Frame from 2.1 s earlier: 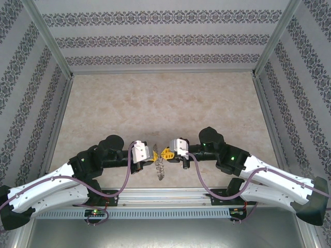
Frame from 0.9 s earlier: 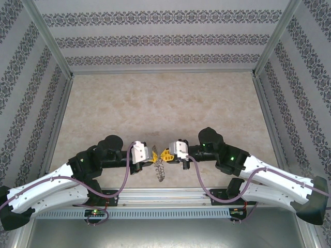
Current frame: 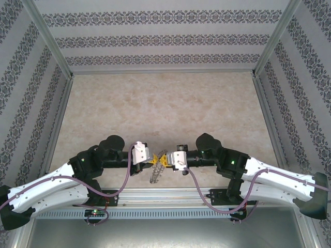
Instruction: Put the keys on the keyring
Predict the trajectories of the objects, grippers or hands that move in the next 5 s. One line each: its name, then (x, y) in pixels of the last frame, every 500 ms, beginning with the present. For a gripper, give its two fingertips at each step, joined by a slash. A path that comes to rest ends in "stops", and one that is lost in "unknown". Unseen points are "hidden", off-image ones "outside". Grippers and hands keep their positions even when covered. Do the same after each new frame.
robot's left gripper: (158, 160)/(158, 160) (158, 159)/(158, 159) (158, 157)/(158, 157) (157, 155)/(157, 156) (158, 155)/(158, 156) (158, 155)/(158, 156) (158, 156)/(158, 156) (158, 156)/(158, 156) (157, 150)/(158, 154) (159, 154)/(159, 154) (158, 155)/(158, 155)
robot's right gripper: (161, 162)/(161, 162) (161, 164)/(161, 161) (163, 165)/(163, 161) (164, 160)/(164, 154) (161, 159)/(162, 152) (163, 156)/(164, 150) (161, 158)/(162, 153) (161, 156)/(161, 156) (161, 154)/(161, 154) (163, 155)/(163, 155) (163, 156)/(164, 152)

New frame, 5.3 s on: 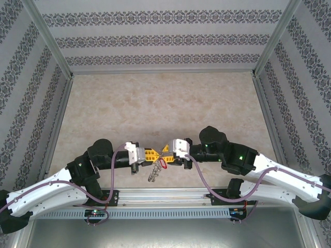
metal ring holder with keyrings: (157, 164) (158, 162) (158, 162) (160, 163) (158, 162) (162, 158) (159, 160) (157, 162) (158, 161) stops

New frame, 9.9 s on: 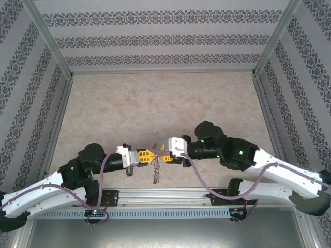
metal ring holder with keyrings: (156, 163) (156, 164) (156, 162) (159, 160) (159, 162) (156, 166) (156, 163) (159, 165) (159, 166) (161, 159) (158, 162)
robot's left gripper: (155, 156)/(155, 157) (155, 157)/(155, 158) (155, 157)/(155, 158) (158, 151)/(159, 154) (156, 155)/(156, 155) (156, 158)/(156, 158) (157, 158)/(157, 158) (158, 158)/(158, 159) (158, 157)/(158, 157) (161, 153)/(161, 154) (157, 156)/(157, 156)
robot's right gripper: (162, 157)/(162, 150) (160, 157)/(160, 151) (158, 156)/(158, 156) (160, 153)/(160, 153) (160, 156)/(160, 153) (159, 162)/(159, 157) (161, 161)/(161, 155) (160, 159)/(160, 154) (161, 157)/(161, 157) (163, 154)/(163, 154) (162, 156)/(161, 153)

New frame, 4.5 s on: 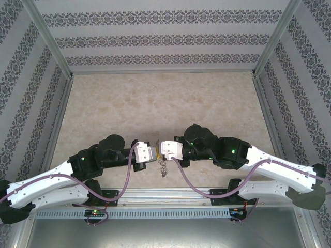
metal ring holder with keyrings: (161, 159) (158, 162) (157, 164) (151, 167) (153, 167) (152, 168) (151, 169) (156, 168) stops
key with red tag: (162, 158) (159, 160) (159, 160) (159, 162) (159, 165) (159, 165) (158, 165) (159, 166) (159, 166) (158, 167) (160, 164)
robot's left gripper: (161, 153)/(161, 154) (157, 156)/(157, 156) (157, 157)/(157, 157) (158, 159)/(158, 159) (158, 160)/(158, 160) (156, 160)/(156, 160) stops
robot's right gripper: (163, 154)/(163, 154) (161, 156)/(161, 153) (160, 155)/(160, 155) (159, 156)/(159, 156) (158, 158)/(158, 158) (158, 158)/(158, 158) (156, 159)/(156, 159) (160, 162)/(160, 158) (162, 167)/(161, 160) (160, 171)/(158, 162) (157, 165)/(157, 163)

